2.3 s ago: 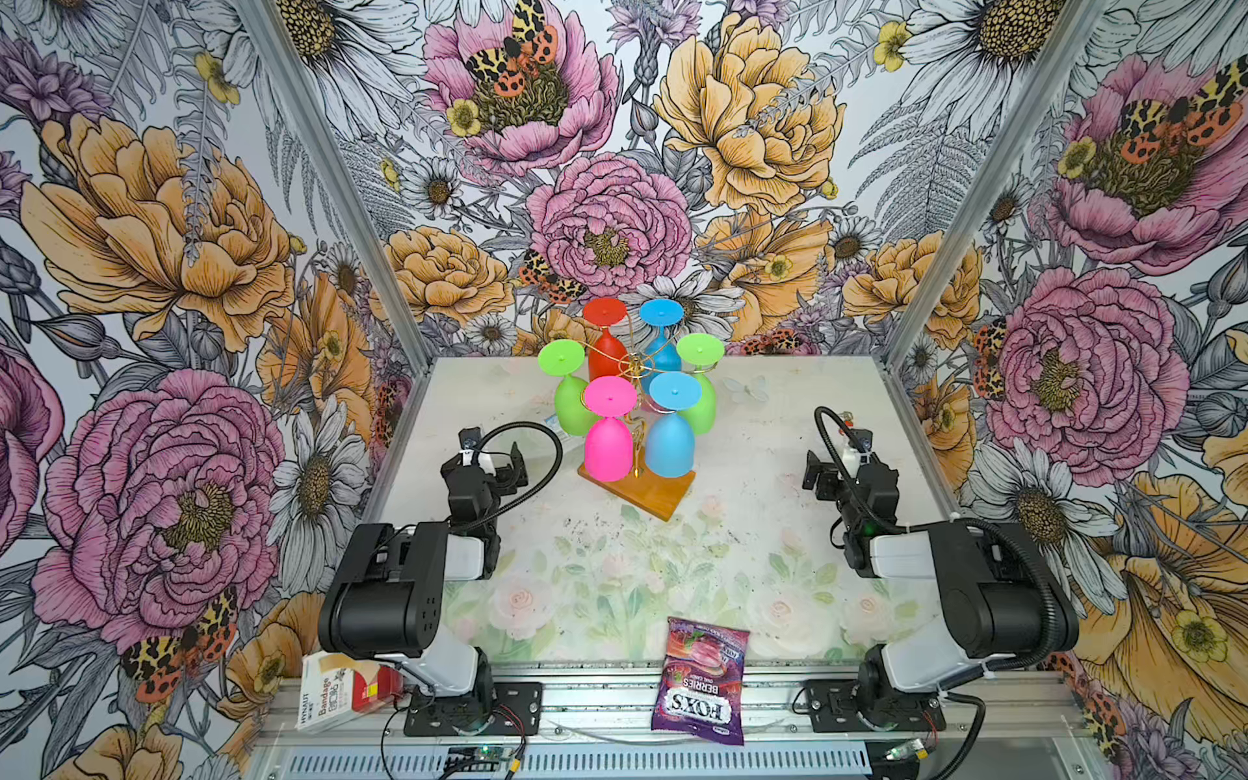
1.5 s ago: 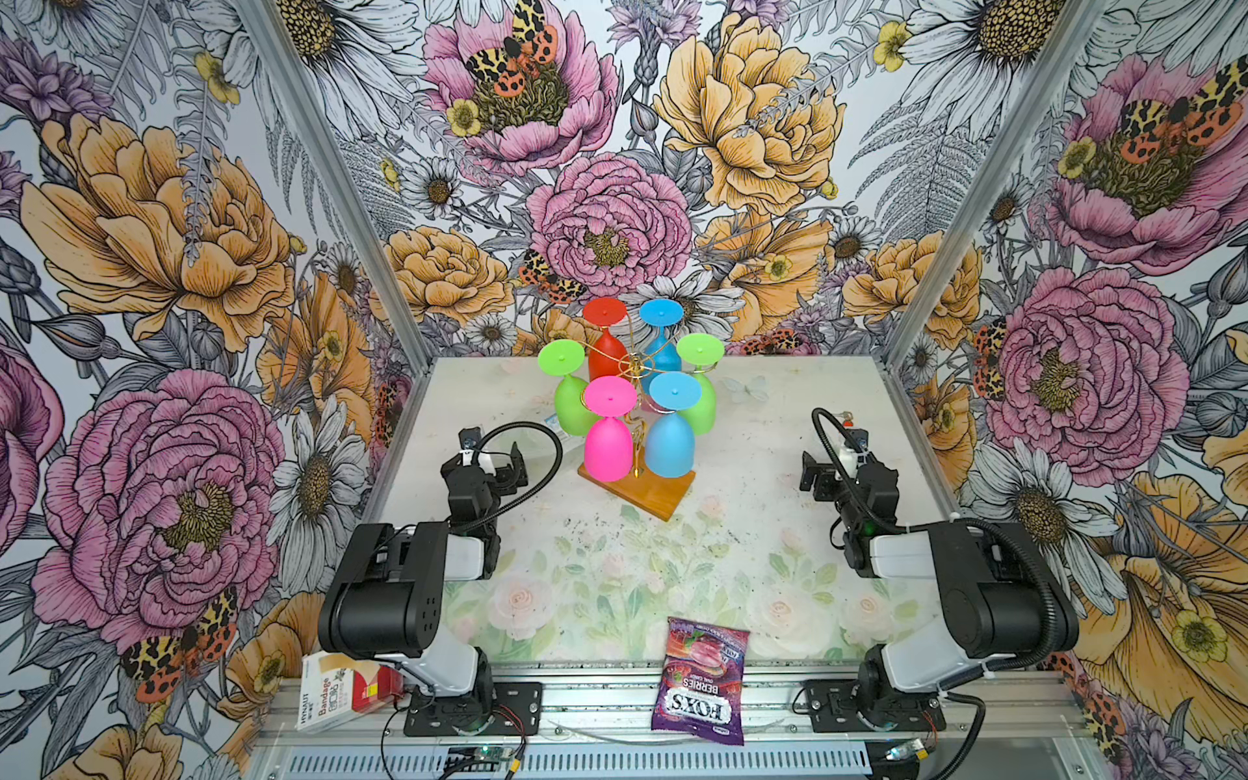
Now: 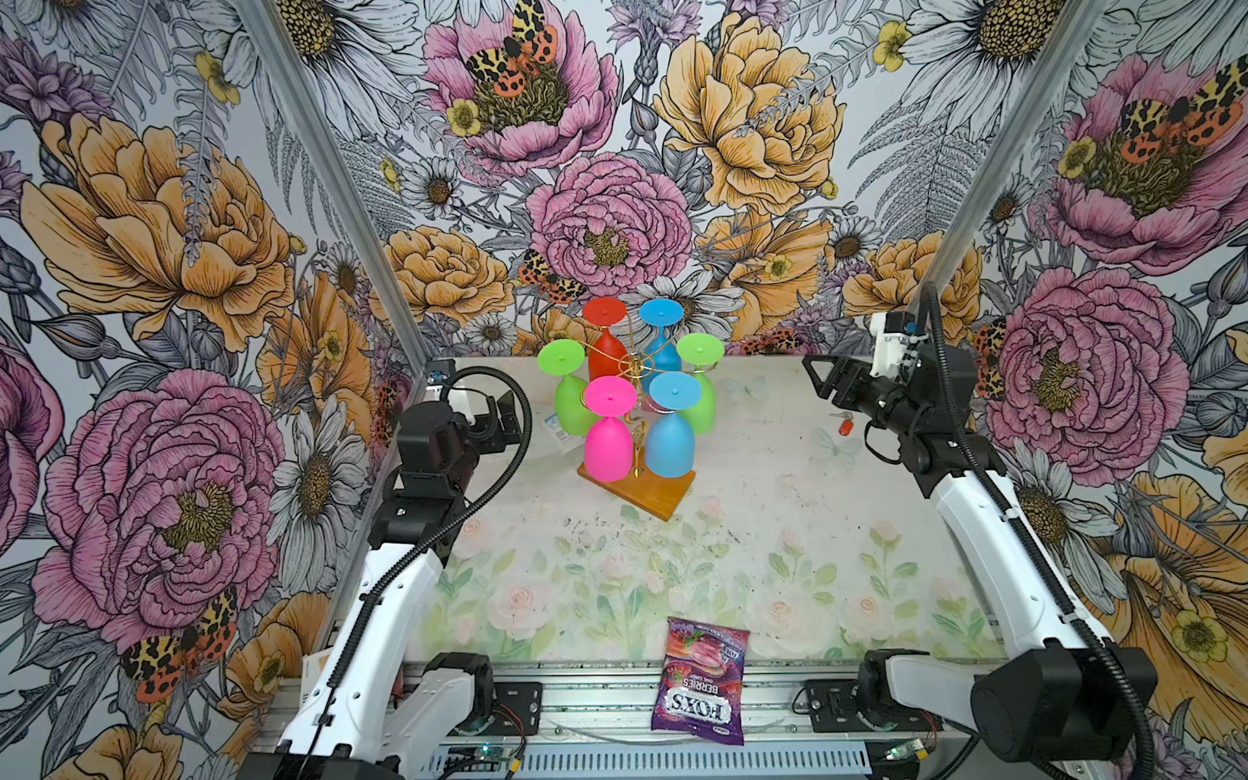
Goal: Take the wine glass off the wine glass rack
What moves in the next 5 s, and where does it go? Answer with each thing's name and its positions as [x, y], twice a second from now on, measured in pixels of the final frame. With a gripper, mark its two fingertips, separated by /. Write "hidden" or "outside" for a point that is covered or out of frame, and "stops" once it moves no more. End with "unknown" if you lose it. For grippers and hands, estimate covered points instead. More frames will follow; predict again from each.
green wine glass: [700, 384] [700, 384] [700, 384] [700, 384] [700, 384] [699, 378] [700, 361] [703, 363] [706, 366] [704, 369] [692, 359]
robot's left gripper: [452, 401]/[511, 395] [472, 412]/[528, 413] stops
robot's right gripper: [805, 359]/[831, 366] [755, 343]/[770, 350] [730, 344]/[741, 351] [717, 347]/[725, 354] [716, 347]/[722, 352] [715, 348]/[718, 351] [716, 342]/[716, 342] [719, 346]/[719, 346] [724, 350]/[724, 350] [722, 356]/[722, 357] [713, 347]/[713, 347]

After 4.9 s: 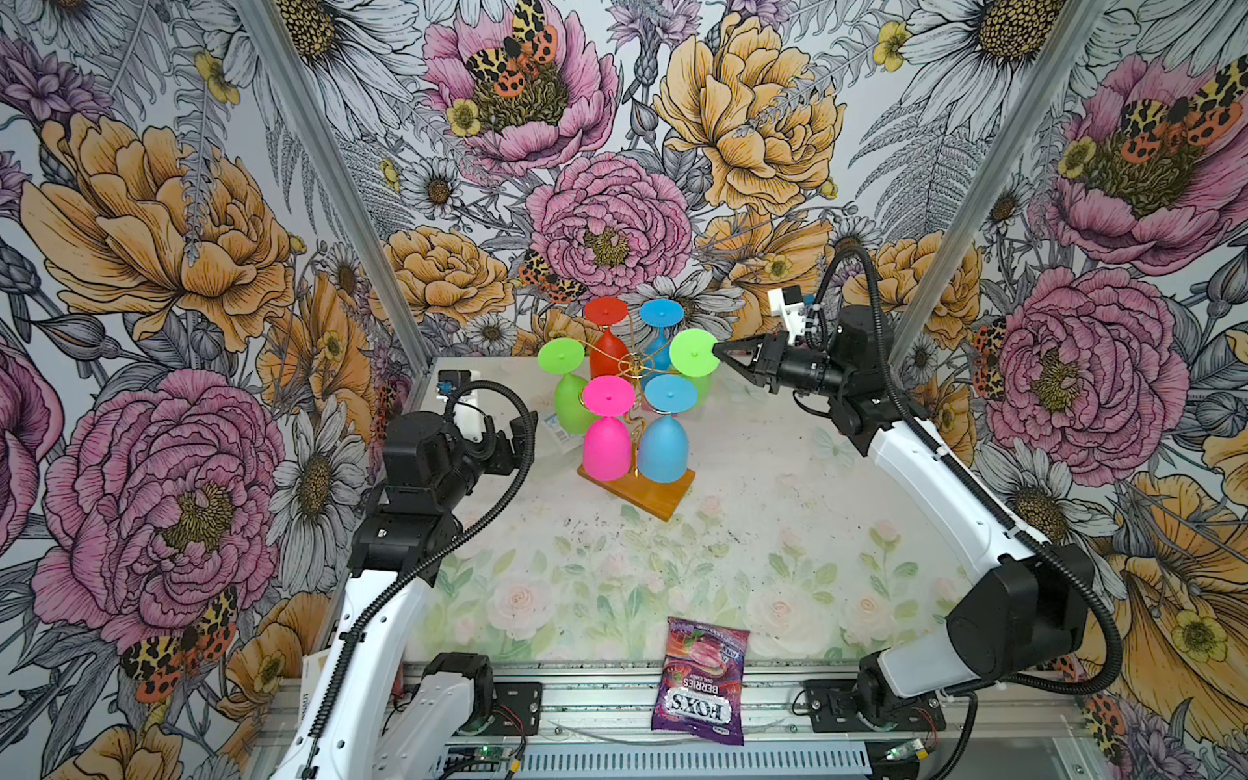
green wine glass: [694, 363] [689, 359] [691, 346] [698, 342] [713, 341] [752, 347] [761, 377] [757, 405] stops
robot's left gripper: [479, 413]/[535, 416] [477, 413]/[534, 417] [480, 413]/[536, 417] [480, 413]/[537, 417] [482, 407]/[538, 412] [533, 377]/[580, 387] [649, 387]/[687, 406] [702, 393]/[731, 409] [737, 406]/[752, 416] [747, 415]/[750, 417] [751, 419]/[752, 420]
robot's right gripper: [715, 348]/[715, 349] [710, 347]/[710, 347] [715, 337]/[715, 337] [716, 330]/[716, 330] [738, 325]/[738, 325] [772, 338]/[772, 338] [781, 374]/[781, 374] [778, 400]/[778, 400] [775, 406]/[775, 406] [775, 407]/[776, 407] [782, 400]/[789, 398]

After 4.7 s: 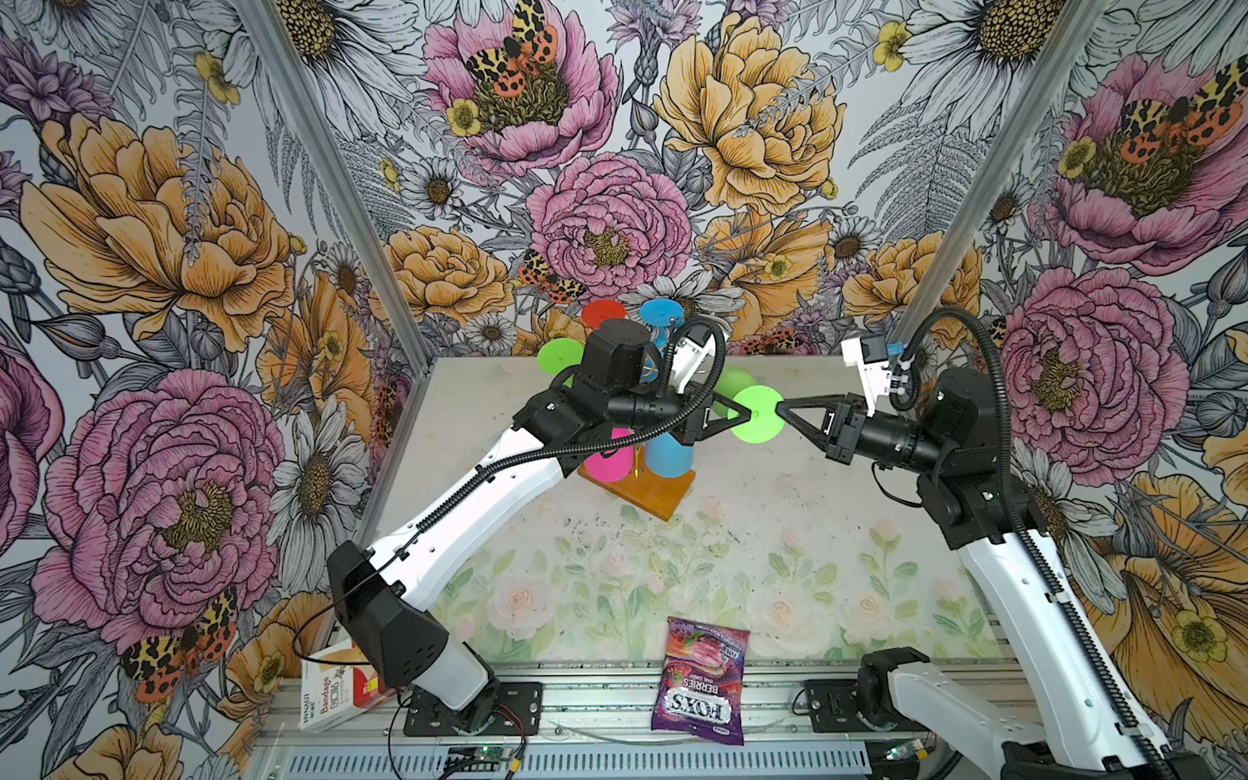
green wine glass: [749, 406] [756, 418] [771, 444] [775, 451] [772, 464] [769, 479] [771, 493] [760, 491] stops
robot's left gripper: [749, 416]/[750, 417] [752, 427]/[753, 428] [762, 460]/[763, 462] [768, 486]/[769, 488] [769, 516]/[770, 519] [755, 541]/[756, 545] [749, 553]/[748, 556] [732, 544]/[731, 547] [725, 536]/[724, 538] [724, 530]/[722, 532] [725, 523]/[721, 531]
robot's right gripper: [777, 407]/[777, 406] [792, 386]/[801, 386] [809, 371]/[823, 381] [827, 388]/[850, 399] [823, 417]/[851, 427] [798, 430]/[821, 440] [795, 429]/[817, 438] [793, 449]/[813, 457] [786, 458]/[801, 465] stops

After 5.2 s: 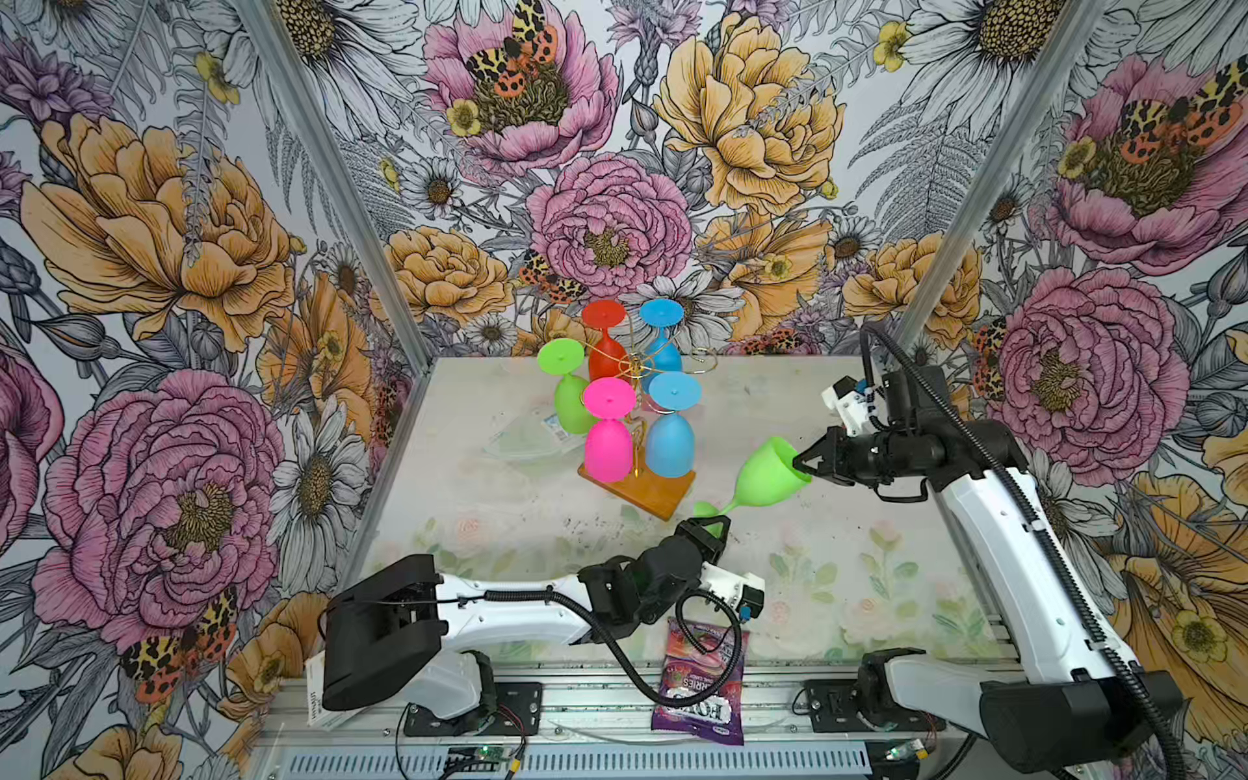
green wine glass: [757, 484] [770, 454] [784, 424] [785, 398] [771, 384] [758, 376] [751, 377] [747, 384] stops
robot's left gripper: [728, 519]/[721, 534] [714, 503]/[719, 544] [643, 492]/[675, 536] [579, 480]/[618, 506] [530, 465]/[572, 476] [497, 457]/[538, 457] [478, 455]/[518, 449] [482, 448]/[521, 442] stops
robot's right gripper: [796, 463]/[796, 463] [824, 438]/[825, 438] [835, 409]/[836, 409] [821, 375]/[821, 375] [805, 360]/[806, 360] [785, 353]/[785, 353] [777, 357]/[778, 357] [774, 361]/[774, 361] [770, 365]/[770, 365] [764, 364]/[772, 364] [763, 349]/[789, 348]

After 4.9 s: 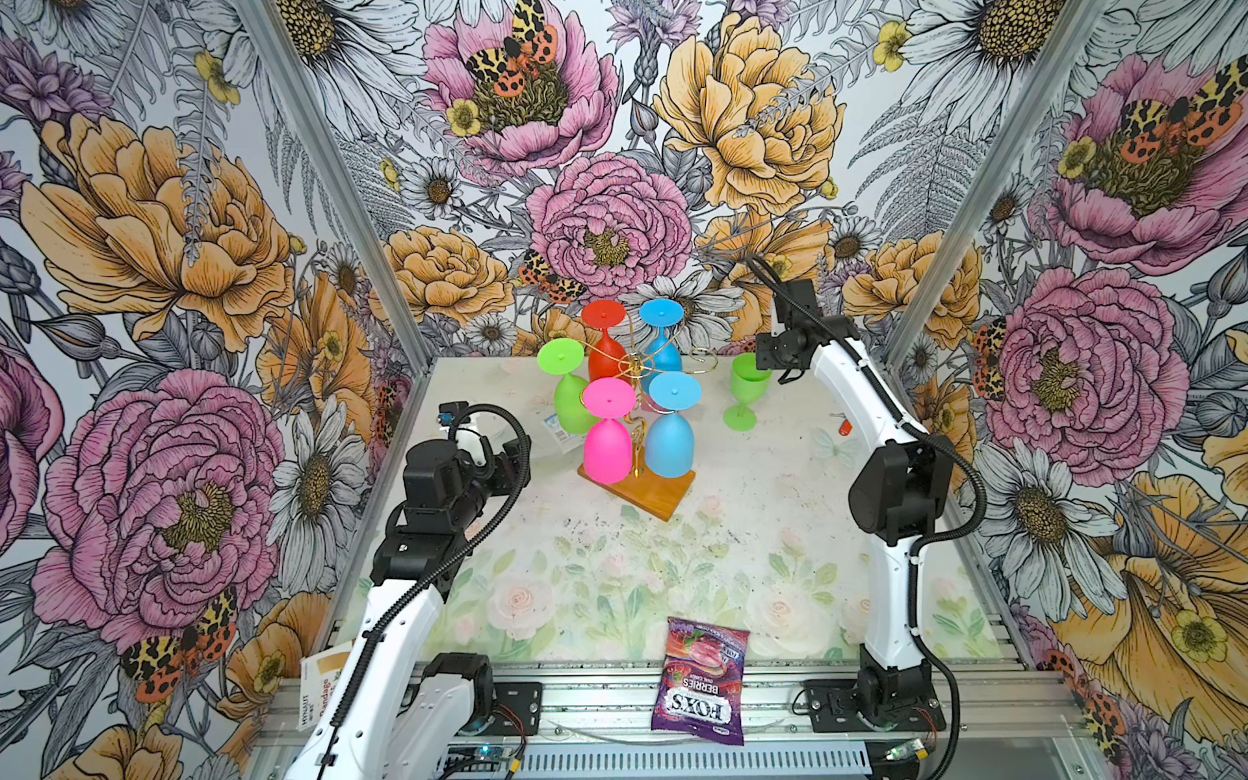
robot's right gripper: [761, 354]/[785, 354] [766, 333]/[797, 336] [755, 375]/[781, 380] [724, 382]/[741, 389] [693, 386]/[707, 393] [687, 384]/[694, 388] [688, 387]/[690, 388] [690, 386]/[690, 386] [686, 393]/[687, 393] [679, 395]/[679, 395] [674, 385]/[674, 385]

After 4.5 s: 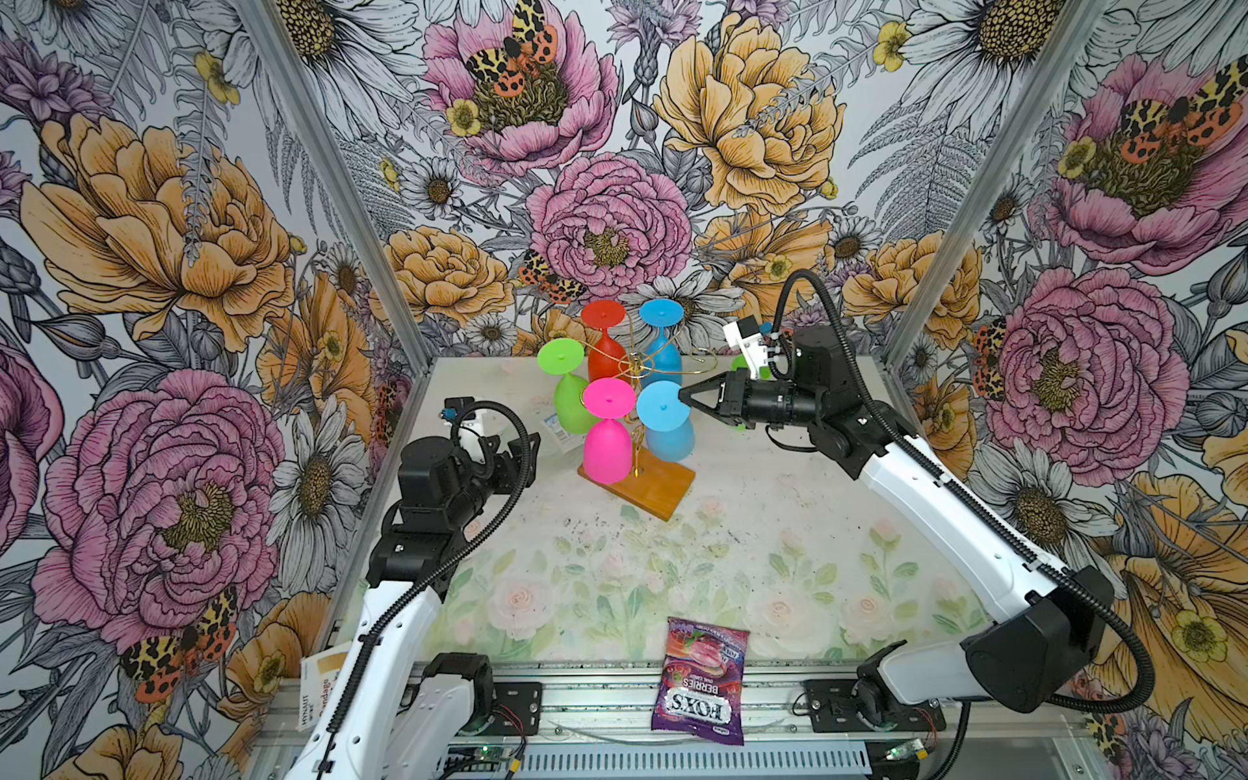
blue wine glass: [667, 421] [669, 409] [671, 396] [696, 406] [721, 415] [724, 435] [725, 439] [725, 436] [725, 439] [731, 461] [721, 482]
robot's left gripper: [499, 439]/[537, 437] [499, 439]/[537, 437] [500, 438]/[539, 440] [551, 453]/[582, 470] [635, 476]/[654, 516] [673, 435]/[692, 459] [701, 433]/[712, 446] [711, 442]/[715, 446] [714, 445]/[715, 446] [722, 492]/[723, 494] [710, 538]/[710, 541]
robot's right gripper: [680, 395]/[680, 395] [674, 386]/[674, 386] [684, 370]/[684, 370] [713, 371]/[714, 371] [738, 397]/[738, 397] [746, 425]/[746, 425] [743, 434]/[743, 434] [743, 432]/[744, 432] [744, 431]/[745, 430] [777, 389]/[787, 389] [792, 410]/[809, 426]

